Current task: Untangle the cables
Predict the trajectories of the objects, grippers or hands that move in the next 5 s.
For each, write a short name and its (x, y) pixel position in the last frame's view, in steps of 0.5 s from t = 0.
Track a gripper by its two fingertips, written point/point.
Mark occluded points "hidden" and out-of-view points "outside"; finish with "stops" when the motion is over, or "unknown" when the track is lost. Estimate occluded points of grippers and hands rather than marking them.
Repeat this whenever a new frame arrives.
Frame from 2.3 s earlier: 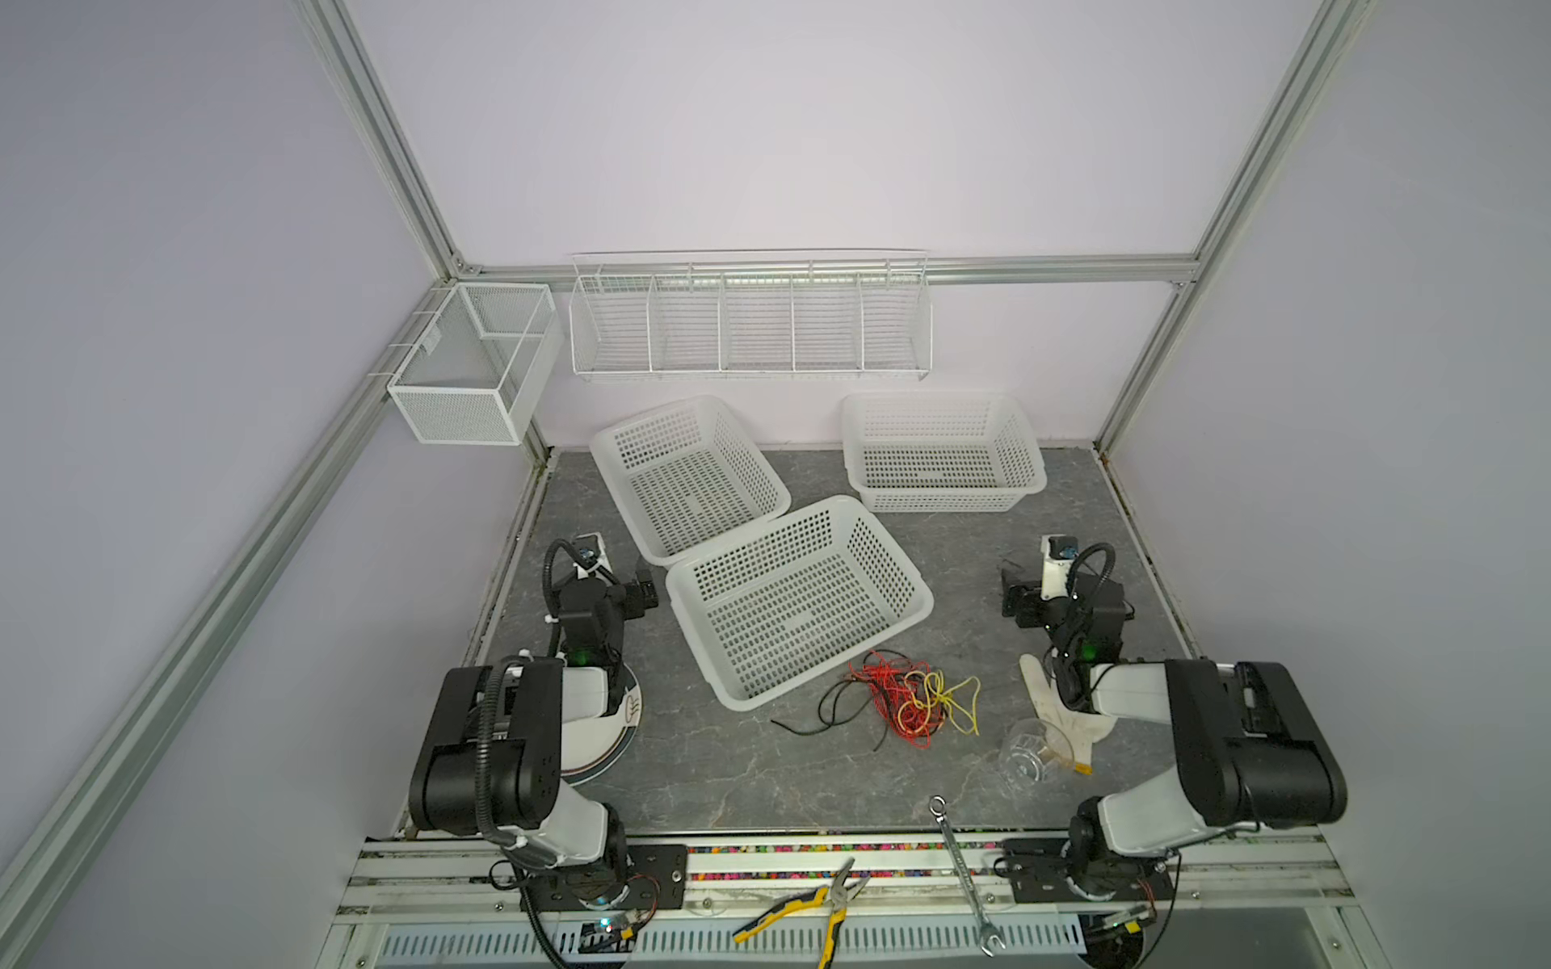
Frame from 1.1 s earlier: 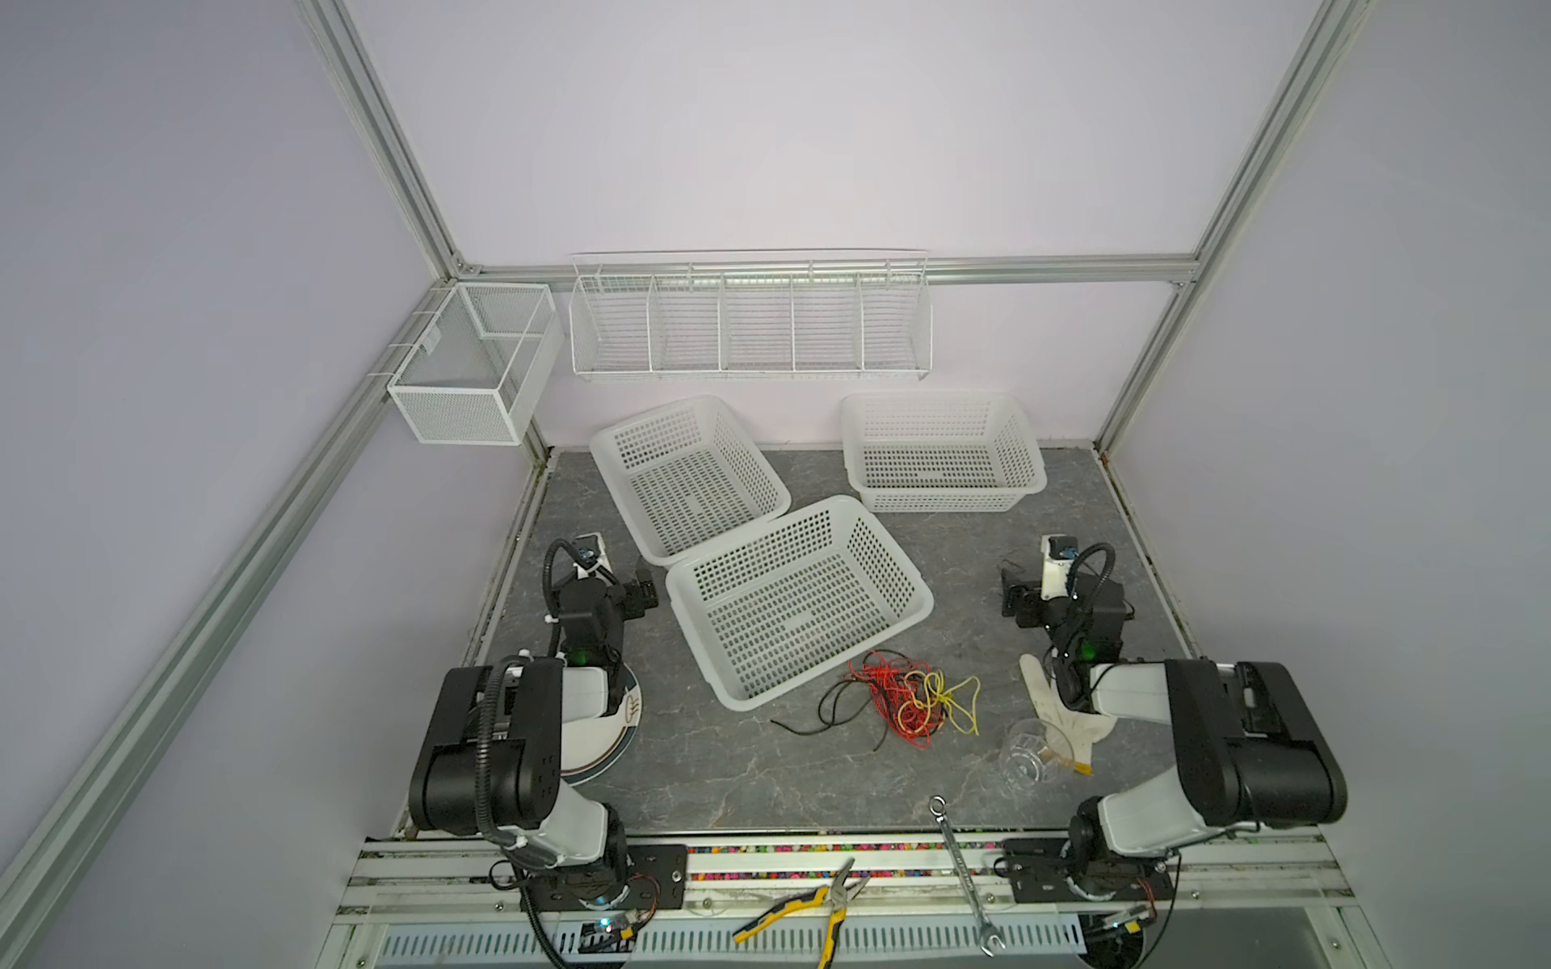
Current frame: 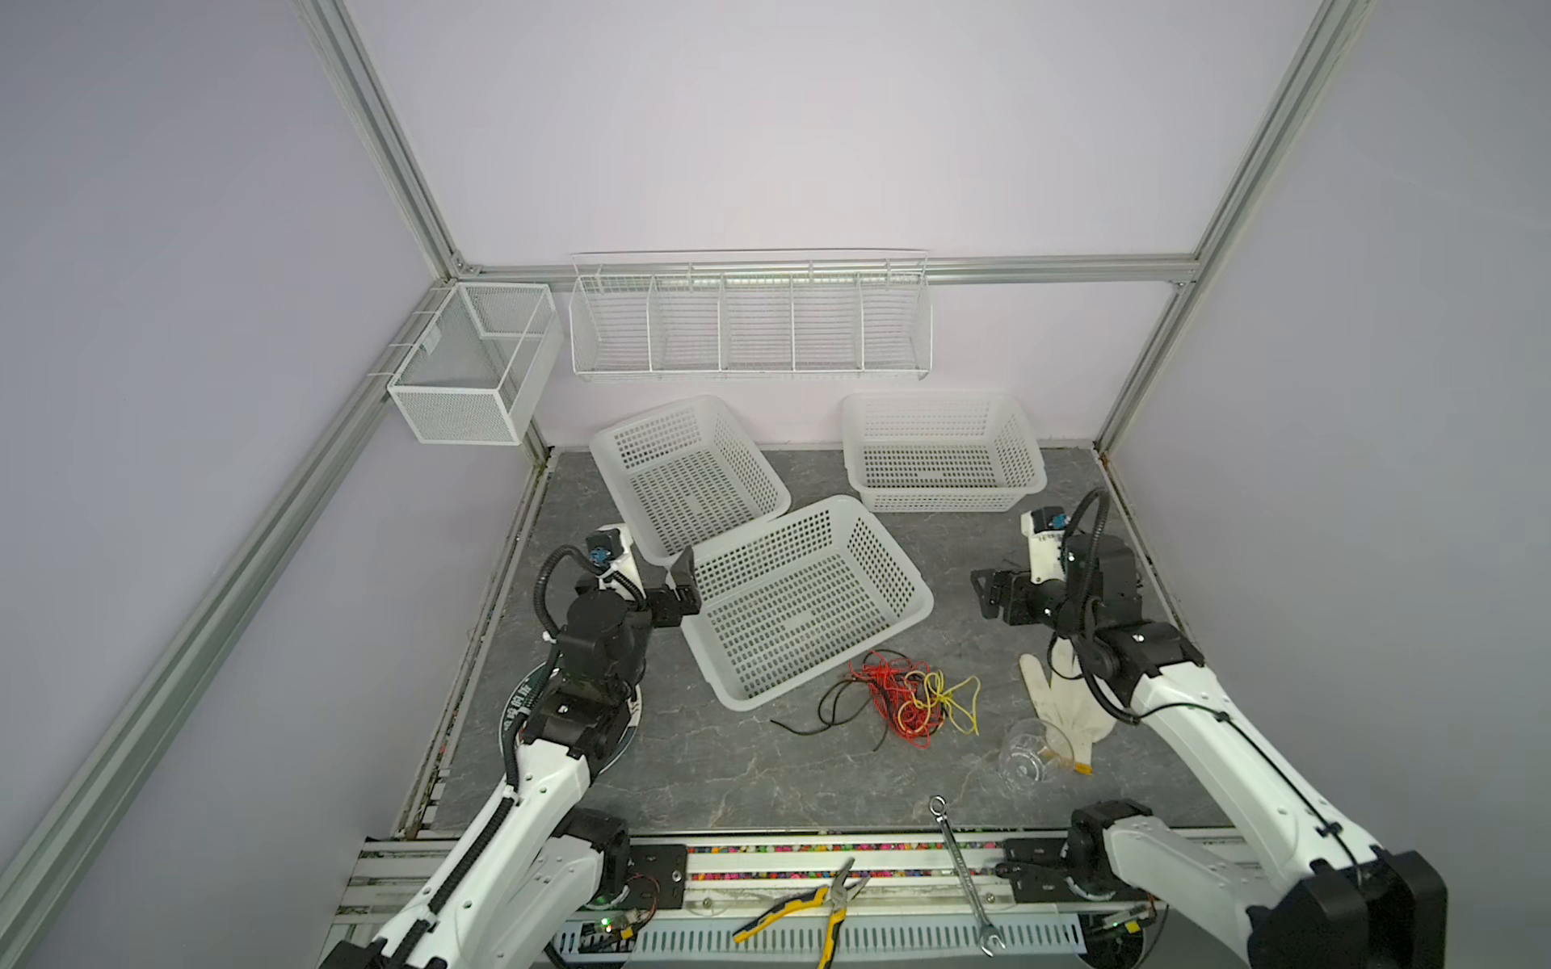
red cable bundle: (902, 698) (902, 698) (902, 698) (923, 686) (955, 656) (965, 630) (969, 623) (969, 623) (973, 629) (988, 631) (1000, 631)
yellow cable: (943, 703) (943, 703) (943, 703) (955, 683) (977, 644) (987, 610) (985, 601) (978, 587) (998, 584) (1034, 587) (1060, 595)
yellow cable: (933, 703) (933, 703) (933, 703) (948, 688) (972, 652) (980, 619) (979, 609) (975, 598) (987, 601) (1012, 604) (1031, 607)
black cable: (868, 690) (868, 690) (868, 690) (889, 688) (928, 678) (944, 652) (951, 649) (960, 657) (964, 657) (971, 648) (976, 641)
black cable: (836, 707) (836, 707) (836, 707) (863, 719) (906, 703) (923, 682) (932, 680) (939, 688) (940, 700) (937, 694) (930, 679)
left gripper: (688, 552)/(698, 608) (802, 630)/(788, 688) (841, 659)/(824, 715) (853, 659)/(826, 717) (892, 659)/(863, 715) (954, 693)/(917, 741) (981, 675)/(944, 723) (965, 678)/(942, 711) (950, 689)/(932, 719) (934, 699)/(915, 732) (918, 707)/(897, 740)
right gripper: (974, 574)/(984, 613) (938, 652)/(962, 688) (931, 676)/(945, 710) (955, 664)/(965, 700) (981, 623)/(996, 673) (996, 598)/(1006, 649) (995, 590)/(1008, 642) (986, 585)/(1006, 636) (1016, 576)/(1020, 620) (1063, 561)/(1055, 596) (1095, 550)/(1086, 579)

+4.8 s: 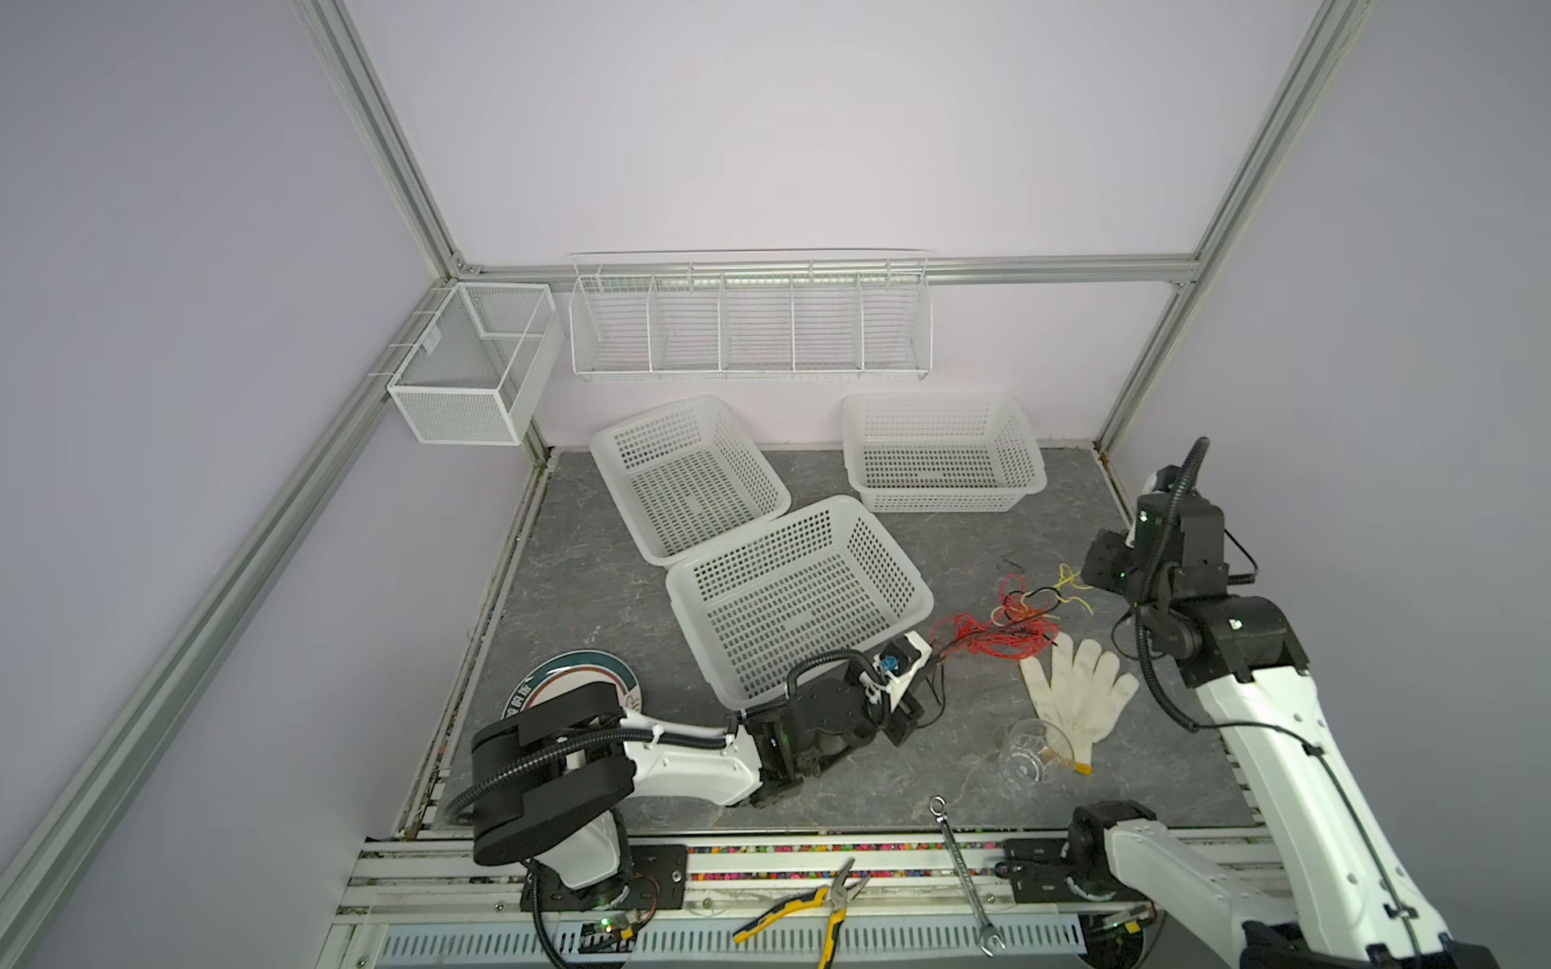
red cable bundle: (1001, 630) (999, 632) (1001, 630) (1012, 635) (995, 628) (981, 631) (981, 634) (976, 639) stops
yellow cable: (1059, 591) (1062, 601) (1074, 606) (1083, 604) (1051, 587) (1036, 588) (1029, 587) (1020, 579) (1011, 569) (994, 549) (1005, 555)
yellow cable: (1030, 606) (1032, 608) (1037, 610) (1051, 614) (1026, 608) (1017, 607) (1014, 604) (1007, 596) (999, 586) (983, 570) (990, 572)
black cable: (977, 640) (974, 642) (962, 647) (965, 641) (970, 650) (992, 672) (983, 677) (983, 680) (984, 683) (985, 667) (989, 669)
black cable: (933, 683) (926, 673) (906, 666) (906, 658) (929, 673) (952, 713) (952, 716) (954, 715) (955, 712) (953, 695) (955, 693)
left gripper: (923, 705)/(902, 739) (911, 710)/(889, 741) (875, 719)/(856, 751) (858, 716)/(840, 750) (910, 704)/(886, 742) (972, 675)/(938, 728) (1008, 645)/(974, 689) (1002, 628)/(972, 675) (986, 613)/(960, 669) (978, 585)/(945, 649) (983, 600)/(946, 660)
right gripper: (1093, 550)/(1083, 579) (1098, 550)/(1091, 579) (1112, 557)/(1105, 581) (1114, 559)/(1109, 584) (1067, 547)/(1065, 587) (1047, 553)/(1061, 602) (1037, 556)/(1059, 609) (1039, 560)/(1060, 614) (1044, 564)/(1062, 618) (1035, 598)/(1046, 639) (1008, 593)/(1030, 644)

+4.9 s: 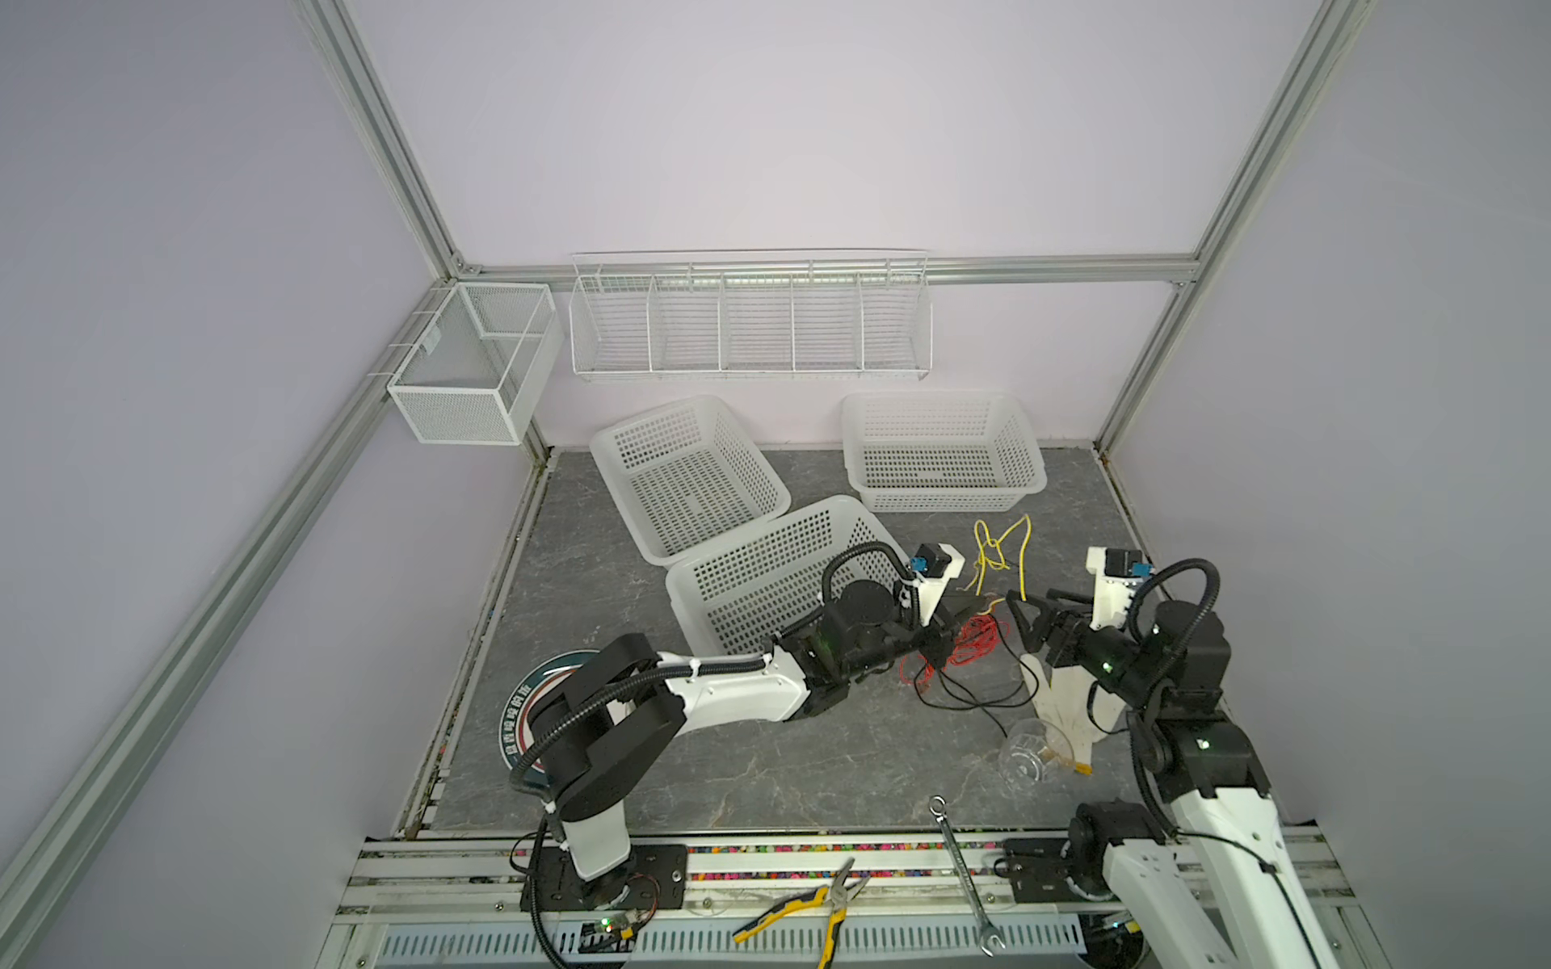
red cable bundle: (965, 642) (965, 647) (961, 648) (958, 643) (935, 631) (930, 640) (927, 647) stops
yellow cable: (1003, 555) (1011, 557) (1017, 562) (1026, 578) (1044, 635) (1042, 607) (1007, 590) (991, 588) (987, 595) (993, 605) (1025, 614)
yellow cable: (989, 572) (994, 574) (995, 576) (996, 578) (967, 528) (967, 531) (972, 545) (974, 550) stops
black cable: (989, 669) (991, 671) (990, 671) (988, 668) (981, 619) (976, 608) (971, 613) (962, 607) (950, 594) (943, 587) (964, 604)
left gripper: (981, 598)/(945, 659) (991, 608)/(948, 664) (987, 608)/(945, 662) (978, 599)/(937, 659) (930, 582)/(896, 655) (928, 594)/(895, 667) (930, 604)/(898, 673) (931, 608)/(899, 676) (931, 608)/(899, 676) (931, 608)/(899, 676) (943, 612)/(908, 675)
right gripper: (1008, 596)/(1030, 647) (1006, 579)/(1032, 635) (1018, 564)/(1034, 616) (1053, 571)/(1045, 612) (1069, 599)/(1060, 626) (1073, 580)/(1064, 605) (1032, 560)/(1027, 593) (1014, 557)/(1008, 594) (1011, 565)/(1000, 602) (1018, 583)/(1005, 617) (1044, 599)/(1034, 633)

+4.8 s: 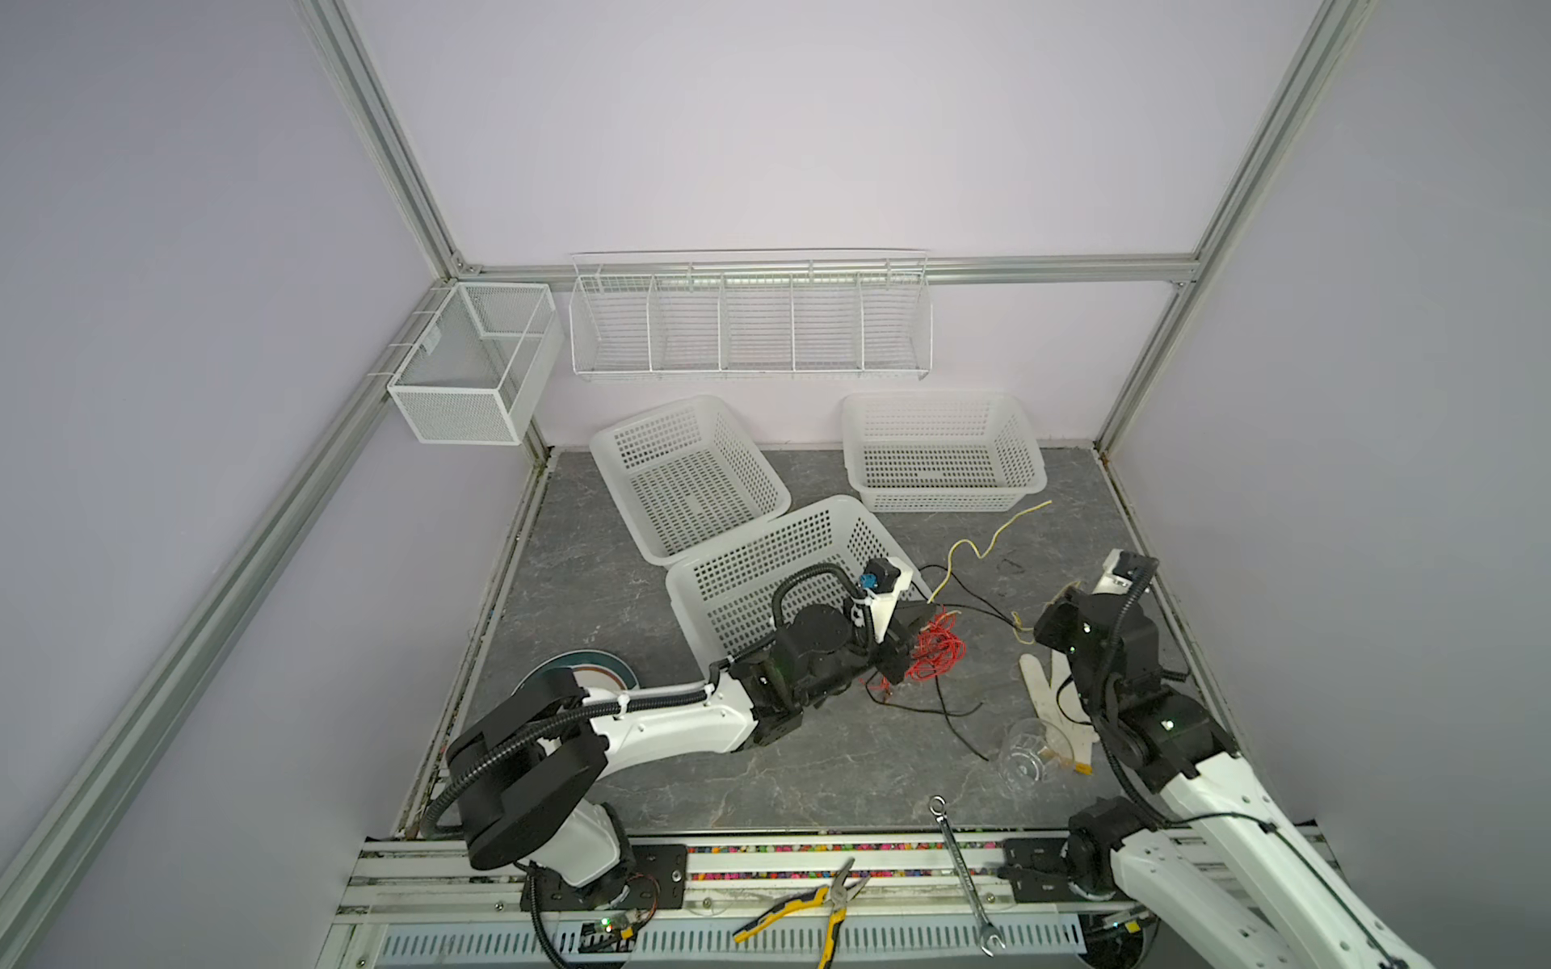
yellow cable: (1028, 620) (1021, 605) (1015, 596) (1020, 581) (1015, 569) (1003, 567) (987, 528) (969, 484) (951, 468) (941, 460) (938, 455)
yellow cable: (974, 550) (967, 571) (960, 586) stops
left gripper: (933, 608)/(899, 676) (959, 617)/(922, 674) (986, 630)/(943, 676) (994, 635)/(948, 686) (991, 630)/(952, 690) (1002, 630)/(957, 690) (986, 639)/(940, 700) (968, 646)/(922, 710) (962, 643)/(917, 708) (968, 617)/(931, 681) (957, 593)/(931, 646)
right gripper: (1047, 610)/(1035, 637) (1041, 582)/(1032, 627) (1032, 564)/(1028, 623) (1037, 550)/(1032, 608) (1025, 550)/(1020, 608) (1006, 558)/(997, 604) (993, 507)/(983, 541) (981, 451)/(971, 476) (974, 438)/(965, 463) (987, 447)/(979, 480) (1003, 482)/(996, 518)

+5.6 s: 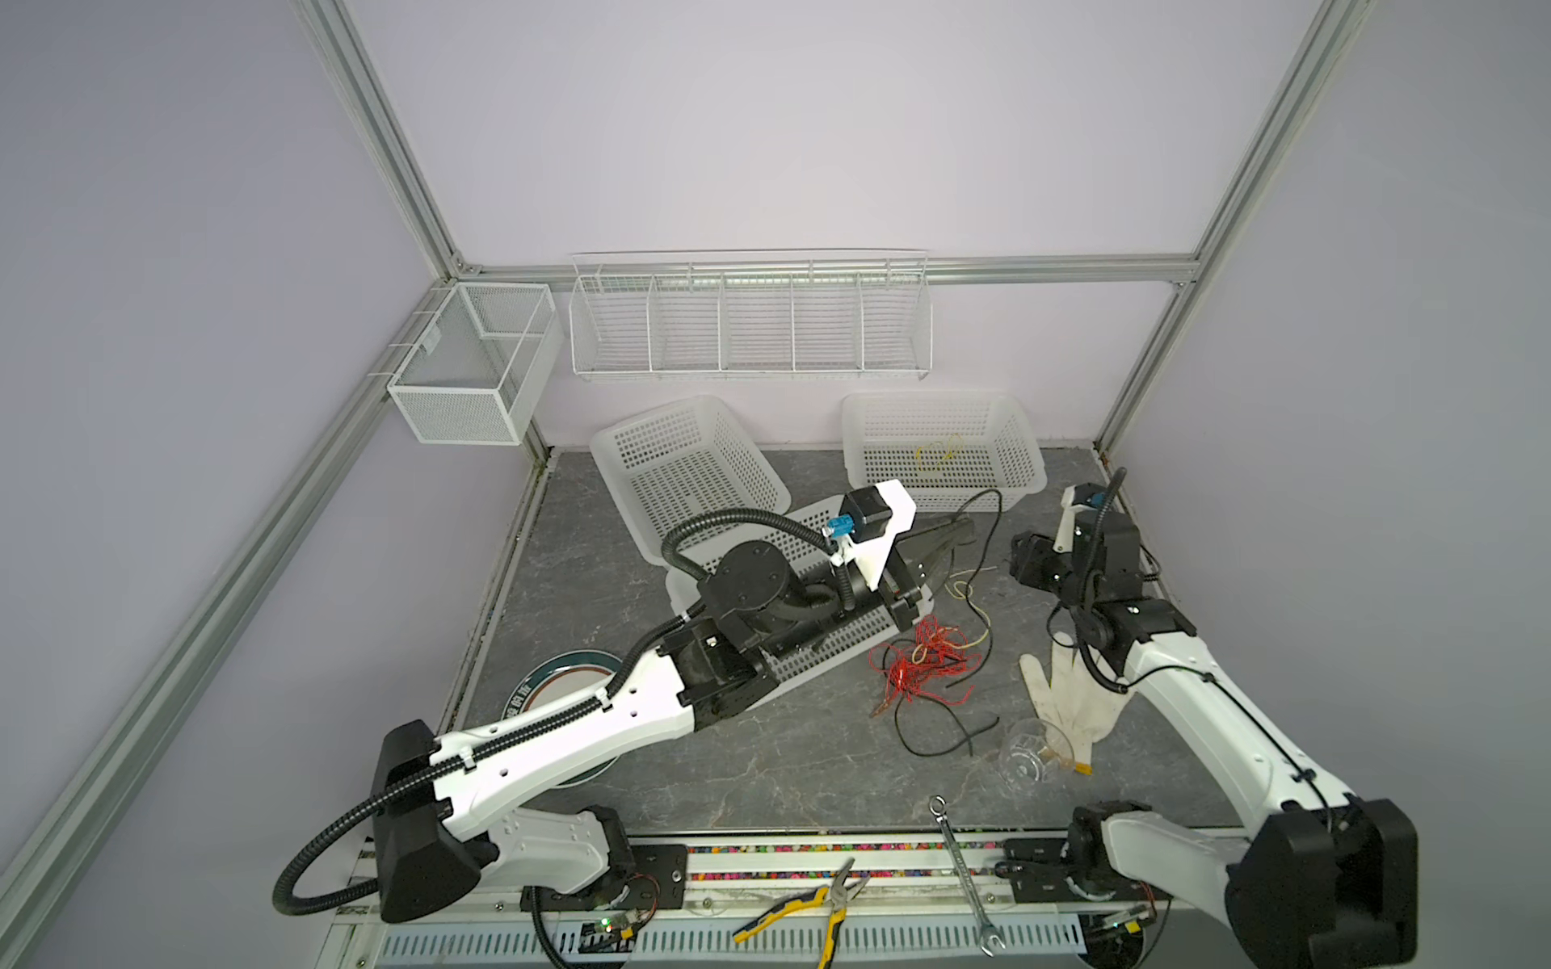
red cable bundle: (926, 661) (926, 661) (926, 661) (926, 661) (926, 661) (929, 663) (945, 669) (959, 673) (962, 675) (962, 676) (949, 679)
black cable: (967, 557) (878, 525) (774, 594) (757, 600) (763, 586) stops
black cable: (928, 715) (928, 715) (928, 715) (928, 715) (928, 715) (931, 716) (946, 722) (957, 727) (959, 729) (960, 729) (932, 700)
left gripper: (923, 577)/(914, 610) (867, 493)/(856, 511) (781, 595)/(775, 622) (778, 623)/(772, 654) (817, 619)/(798, 666) (872, 627)/(838, 684) (917, 652)/(881, 703) (957, 672)/(920, 718) (966, 679)/(931, 719) (967, 683)/(937, 718) (960, 662)/(935, 694)
right gripper: (1015, 540)/(1011, 574) (1001, 551)/(1004, 589) (979, 578)/(983, 615) (977, 598)/(979, 633) (976, 607)/(978, 640) (980, 610)/(975, 642) stops

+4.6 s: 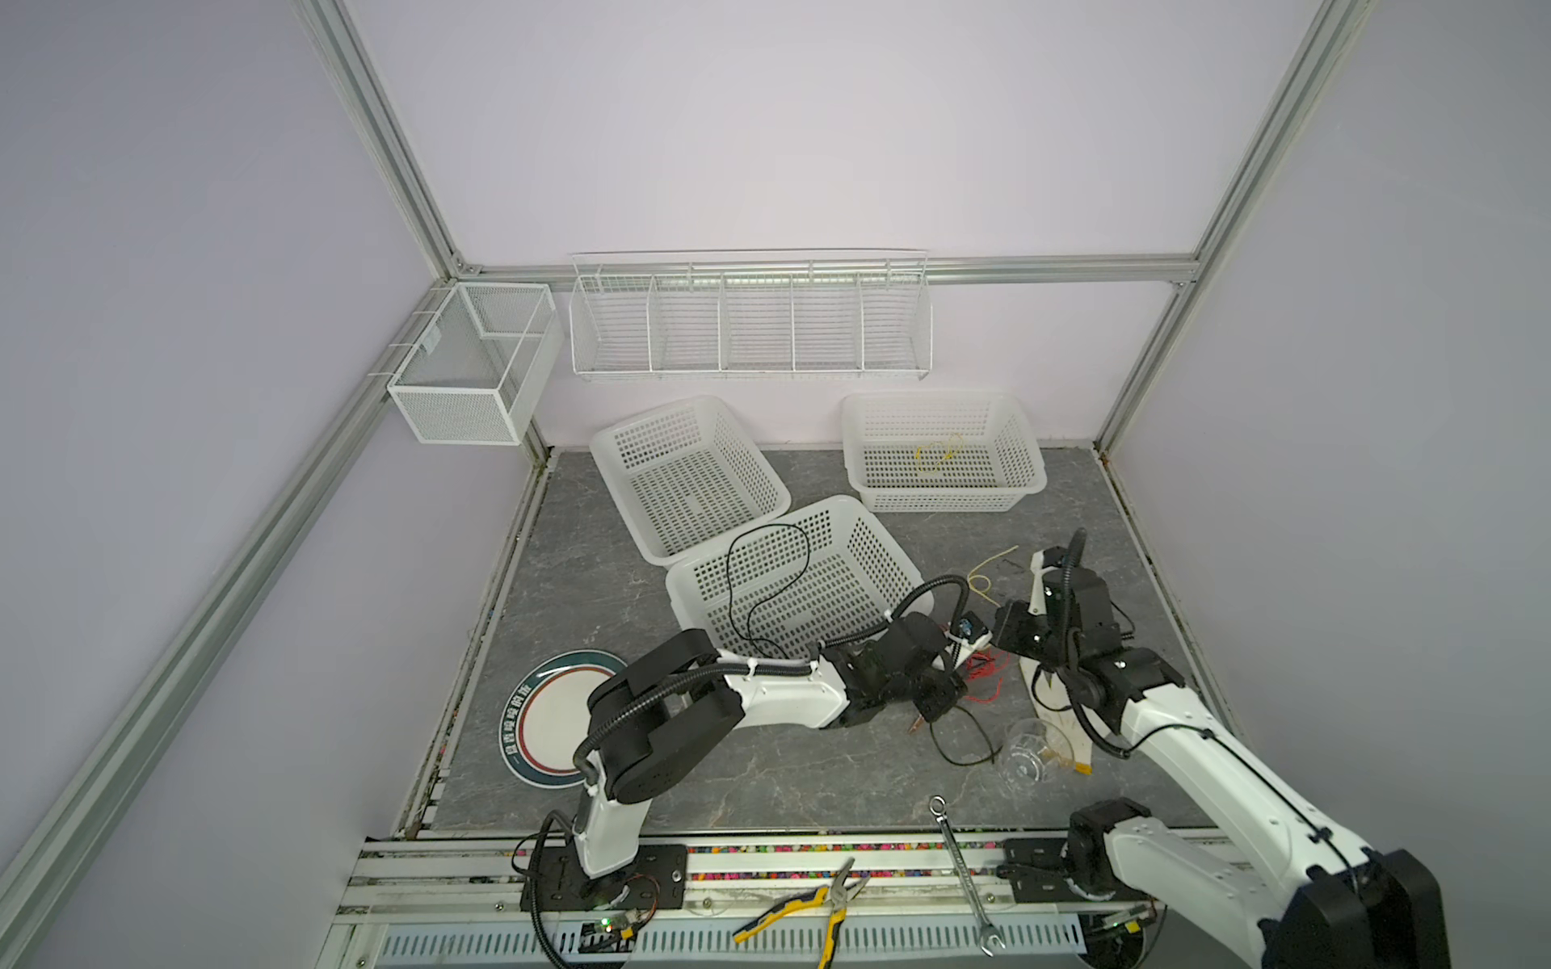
black cable: (960, 729) (925, 693) (924, 626) (845, 559) (773, 554) (785, 587) (790, 597) stops
left gripper: (967, 683)/(938, 717) (959, 657)/(934, 689) (919, 623)/(898, 654) (822, 574)/(810, 608) (779, 559)/(772, 594) (808, 594)/(801, 620) (826, 610)/(813, 637) (854, 613)/(836, 655) (902, 661)/(885, 693) (937, 682)/(921, 708) (950, 661)/(931, 700)

